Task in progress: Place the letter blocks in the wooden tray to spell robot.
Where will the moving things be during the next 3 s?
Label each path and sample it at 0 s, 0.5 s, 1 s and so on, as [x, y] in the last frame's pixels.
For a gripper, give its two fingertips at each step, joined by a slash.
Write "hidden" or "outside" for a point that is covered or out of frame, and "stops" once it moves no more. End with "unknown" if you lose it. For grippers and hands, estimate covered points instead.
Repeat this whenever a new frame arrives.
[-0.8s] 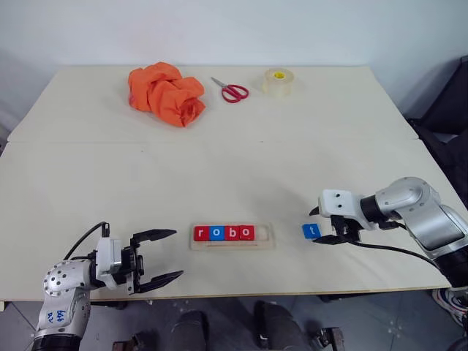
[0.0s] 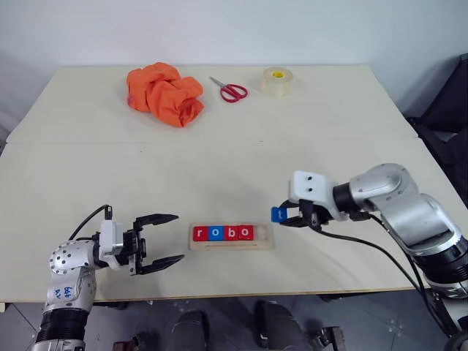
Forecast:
blue letter t block: [279, 214] [266, 229] [261, 231] stops
right gripper: [278, 208]/[279, 224] [266, 222]/[268, 237] [261, 224]/[262, 239] [257, 220]/[259, 246] [260, 220]/[262, 244] [264, 233]/[266, 237] [260, 233]/[262, 236]

